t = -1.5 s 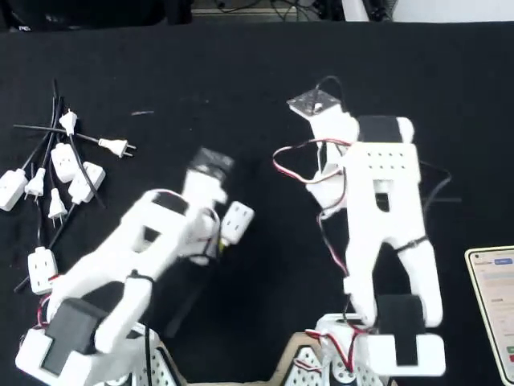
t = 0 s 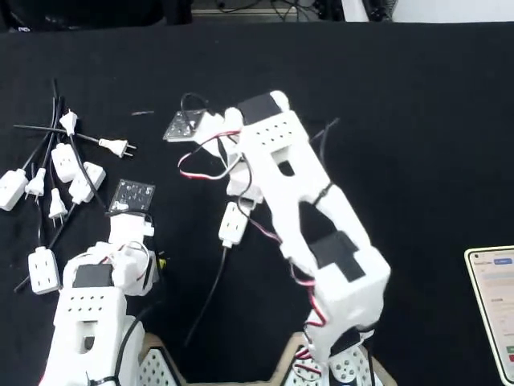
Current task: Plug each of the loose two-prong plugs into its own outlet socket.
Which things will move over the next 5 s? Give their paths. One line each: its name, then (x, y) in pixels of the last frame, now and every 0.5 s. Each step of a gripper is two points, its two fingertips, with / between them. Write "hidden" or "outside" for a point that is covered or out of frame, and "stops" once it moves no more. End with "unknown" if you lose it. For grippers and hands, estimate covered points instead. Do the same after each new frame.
right gripper: (247, 196)/(257, 207) (240, 193)/(250, 204) (237, 195)/(247, 206) (236, 200)/(247, 211) (241, 201)/(252, 212) (245, 199)/(256, 210) (239, 204)/(251, 215) (239, 205)/(251, 216) (239, 205)/(251, 216) (243, 204)/(254, 214) (244, 202)/(255, 212)

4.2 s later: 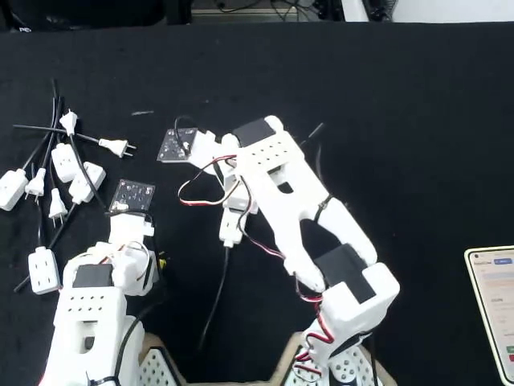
white outlet socket with black cord: (232, 224) (232, 224) (233, 224) (233, 224) (230, 229) (228, 232) (229, 224) (231, 216) (231, 211) (235, 213) (236, 214)
right gripper: (239, 205)/(251, 216) (245, 203)/(256, 213) (243, 201)/(254, 211) (241, 202)/(252, 212) (235, 206)/(246, 216) (232, 208)/(243, 218) (242, 203)/(249, 215) (250, 199)/(253, 212) (241, 199)/(246, 213) (226, 195)/(234, 209) (239, 203)/(254, 209)

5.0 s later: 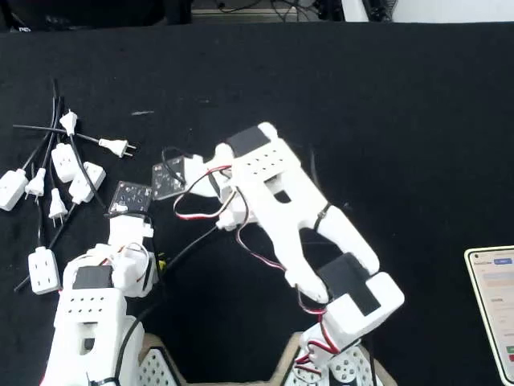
white outlet socket with black cord: (236, 214) (236, 214) (248, 205) (350, 139) (435, 114) (452, 129) (454, 146) hidden (454, 146) stops
white two-prong plug with black cord: hidden hidden hidden (362, 150) (414, 135) (430, 142) (433, 154) (433, 154) hidden (433, 154) (433, 154)
right gripper: (239, 203)/(254, 209) (234, 208)/(248, 214) (248, 200)/(262, 207) (343, 153)/(349, 166) (417, 127)/(422, 142) (434, 134)/(436, 150) (439, 141)/(440, 160) (444, 117)/(450, 142) (411, 110)/(421, 128) (313, 165)/(325, 171) (273, 196)/(284, 195)

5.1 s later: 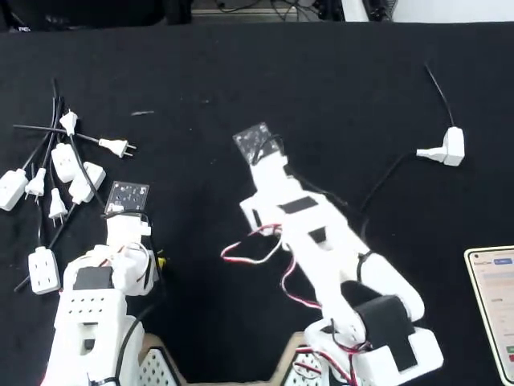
left gripper: (164, 261)/(155, 261) (122, 248)/(112, 252) (80, 235)/(69, 243) (58, 231)/(40, 242) (65, 240)/(32, 254) (63, 247)/(30, 262) (62, 253)/(29, 269) (65, 257)/(30, 270) (68, 260)/(31, 270) (65, 260)/(31, 269) (63, 260)/(31, 269)

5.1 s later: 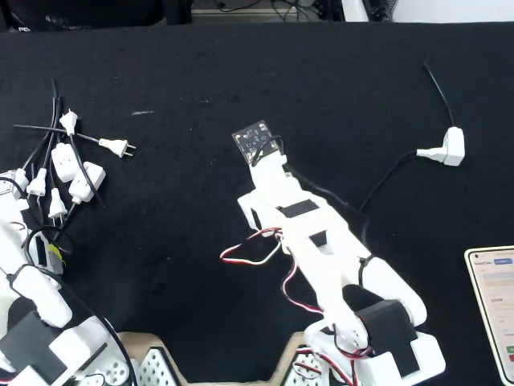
white outlet socket with black cord: (43, 270) (47, 269) (47, 269) hidden hidden hidden hidden (186, 211) (181, 210) (172, 209) (177, 211)
left gripper: (63, 260)/(31, 269) (66, 257)/(35, 266) (67, 260)/(37, 268) (43, 254)/(17, 266) (39, 233)/(17, 247) (95, 210)/(71, 218) (164, 205)/(141, 204) (198, 209)/(174, 204) (192, 203)/(168, 202) (158, 192)/(133, 195) (156, 198)/(137, 201)
right gripper: (263, 202)/(275, 199) (263, 202)/(275, 199) (263, 202)/(275, 199) (263, 202)/(275, 199) (263, 202)/(275, 199) (268, 196)/(280, 193) (279, 184)/(290, 182) (286, 178)/(297, 178) (287, 177)/(298, 177) (281, 181)/(292, 181) (279, 183)/(291, 183)

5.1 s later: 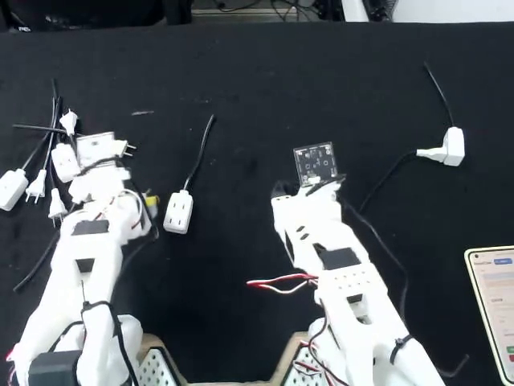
white outlet socket with black cord: (178, 212) (214, 218) (216, 217) (218, 217) (219, 216) (218, 217) (184, 236) (183, 247) (193, 243) (209, 238) (222, 233)
left gripper: (157, 199)/(140, 203) (205, 235)/(192, 232) (204, 212)/(189, 209) (204, 188)/(187, 186) (204, 170)/(186, 168) (211, 170)/(193, 170) (189, 184)/(179, 183) (173, 185)/(157, 184) (179, 188)/(161, 187) (199, 205)/(183, 203) (214, 218)/(200, 216)

